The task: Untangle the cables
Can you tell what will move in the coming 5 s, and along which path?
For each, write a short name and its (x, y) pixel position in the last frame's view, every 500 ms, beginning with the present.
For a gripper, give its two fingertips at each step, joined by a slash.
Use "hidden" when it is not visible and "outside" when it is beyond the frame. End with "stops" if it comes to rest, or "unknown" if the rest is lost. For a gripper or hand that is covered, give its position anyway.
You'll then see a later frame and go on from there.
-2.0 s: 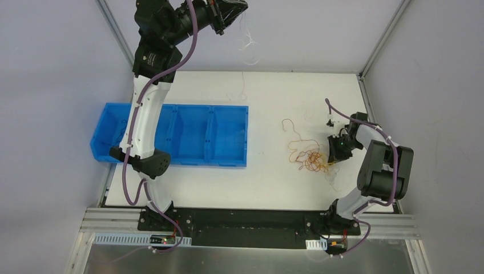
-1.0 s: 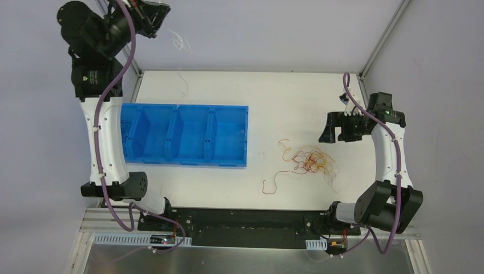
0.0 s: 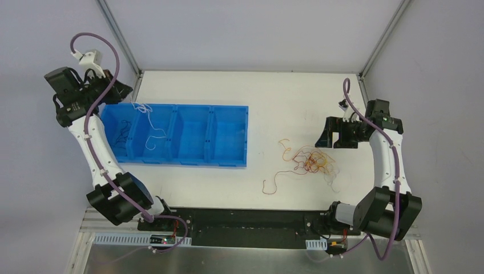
white cable: (150, 123) (158, 127) (154, 139) (154, 139) (154, 139) (154, 139) hidden (154, 139) stops
red cable: (292, 170) (292, 170) (292, 170) (292, 170) (292, 170) (294, 170) (293, 124) (243, 59) (221, 76) (198, 121) (194, 132)
robot's left gripper: (130, 86)/(131, 86) (154, 112)/(154, 112) (153, 107)/(167, 111) (260, 132)/(266, 142) (292, 166)/(294, 179) (298, 175)/(298, 176) (295, 96)/(295, 97) (253, 26)/(254, 26) (217, 46)/(217, 47) (193, 99)/(193, 99) (188, 109)/(189, 109)
robot's right gripper: (316, 145)/(333, 145) (315, 149)/(332, 150) (314, 151)/(330, 151) (314, 159)/(328, 161) (315, 160)/(326, 164) (319, 163)/(327, 165) (325, 167)/(325, 167) (330, 170)/(330, 170) stops

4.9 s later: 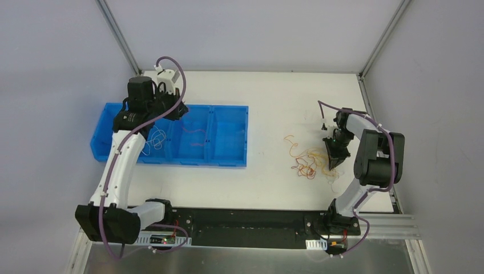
yellow cable: (304, 152) (304, 152) (303, 151) (304, 148) (303, 144) (298, 144) (278, 120) (255, 112) (232, 129) (230, 133) (230, 134)
robot's left gripper: (188, 108)/(188, 108) (195, 117)/(195, 117) (189, 107)/(200, 120) (265, 134)/(271, 148) (293, 125)/(299, 138) (299, 134)/(300, 135) (287, 112)/(287, 112) (251, 96)/(251, 96) (229, 110)/(230, 110) (217, 99)/(226, 107) (234, 106)/(244, 122)
robot's right gripper: (331, 168)/(331, 168) (331, 169)/(331, 169) (328, 169)/(328, 169) (322, 164)/(322, 164) (312, 154)/(312, 154) (308, 152)/(308, 152) (307, 160)/(309, 160) (307, 158)/(315, 158) (310, 161)/(322, 160) (316, 169)/(329, 168) (322, 166)/(333, 166)

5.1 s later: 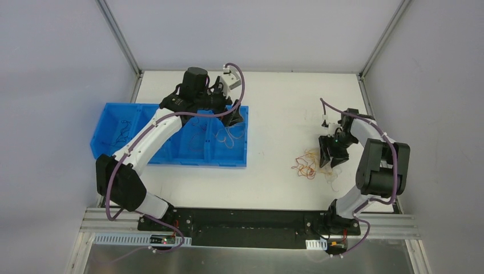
white cable: (331, 174) (332, 166) (330, 164) (336, 162) (340, 145) (332, 98) (305, 110) (272, 117) (207, 105) (155, 123) (154, 142)
robot's left gripper: (233, 102)/(244, 119) (232, 102)/(244, 119) (232, 102)/(244, 119) (232, 104)/(243, 120) (227, 108)/(240, 124) (233, 102)/(245, 117) (273, 115)/(280, 126) (274, 116)/(274, 116) (195, 84)/(195, 84) (140, 116)/(149, 115) (164, 103)/(182, 105)
robot's right gripper: (321, 166)/(330, 166) (318, 158)/(318, 158) (319, 152)/(326, 152) (328, 166)/(337, 166) (341, 142)/(341, 142) (322, 117)/(322, 117) (288, 130)/(288, 130) (284, 132)/(284, 132) (290, 134)/(299, 128) (294, 134)/(311, 129) (316, 158)/(332, 156)

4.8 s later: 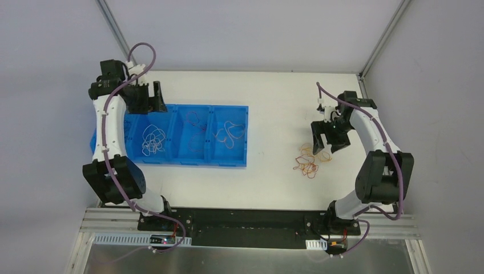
yellow cable: (315, 154) (313, 150) (307, 140) (294, 134) (287, 125) (289, 102) (288, 93) (275, 73) (276, 73) (269, 60) (270, 60)
robot's left gripper: (148, 111)/(167, 110) (178, 101)/(195, 104) (197, 86)/(212, 93) (272, 101)/(278, 117) (293, 117)/(294, 117) (302, 96)/(302, 96) (291, 73)/(291, 73) (281, 48)/(281, 48) (280, 41)/(280, 42) (277, 35)/(277, 35) (279, 37)/(279, 37)
robot's right gripper: (314, 153)/(331, 151) (322, 155)/(323, 155) (315, 126)/(315, 126) (299, 125)/(299, 125) (300, 123)/(300, 122) (290, 105)/(299, 103) (297, 115)/(297, 115) (295, 133)/(305, 131) (281, 118)/(294, 112) (278, 110)/(292, 104) (257, 107)/(272, 102)

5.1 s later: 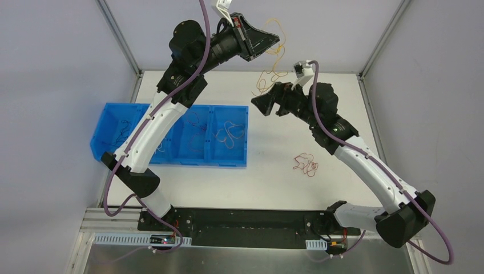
yellow cable: (271, 60) (260, 65) (244, 74) (234, 89) (232, 115) (225, 129) (224, 135) (226, 139) stops
robot's left gripper: (278, 36)/(278, 36) (273, 39)/(273, 39) (209, 26)/(209, 26) (209, 53)/(209, 53) (229, 100)/(229, 100) (218, 109)/(219, 109) (227, 117)/(228, 117) (216, 105)/(232, 111) (215, 97)/(232, 105) stops
robot's right gripper: (253, 99)/(269, 96) (258, 85)/(258, 85) (266, 119)/(266, 119) (249, 121)/(249, 121) (235, 129)/(235, 129) (230, 131)/(236, 129) (248, 128)/(263, 121) (298, 158)/(313, 154) (308, 163)/(318, 161) (309, 156)/(312, 155) (308, 158)/(313, 157)

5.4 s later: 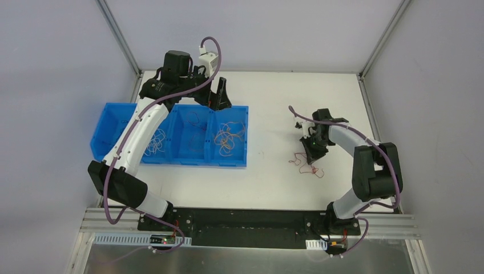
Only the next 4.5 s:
red cable: (306, 165) (291, 119) (271, 106) (251, 96) (183, 73) (180, 101) (182, 110) (183, 116) (186, 121) (191, 125)
robot's left gripper: (215, 95)/(232, 104) (237, 94)/(250, 103) (274, 112)/(278, 116) (234, 92)/(234, 92) (176, 73)/(176, 73) (168, 93)/(169, 93) (174, 109)/(174, 109) (175, 109)/(175, 109) (173, 109)/(173, 109) (174, 119)/(180, 119)
robot's right gripper: (309, 162)/(309, 162) (299, 106)/(299, 106) (280, 107)/(280, 107) (293, 106)/(293, 106) (287, 117)/(297, 118) (286, 119)/(301, 118) stops

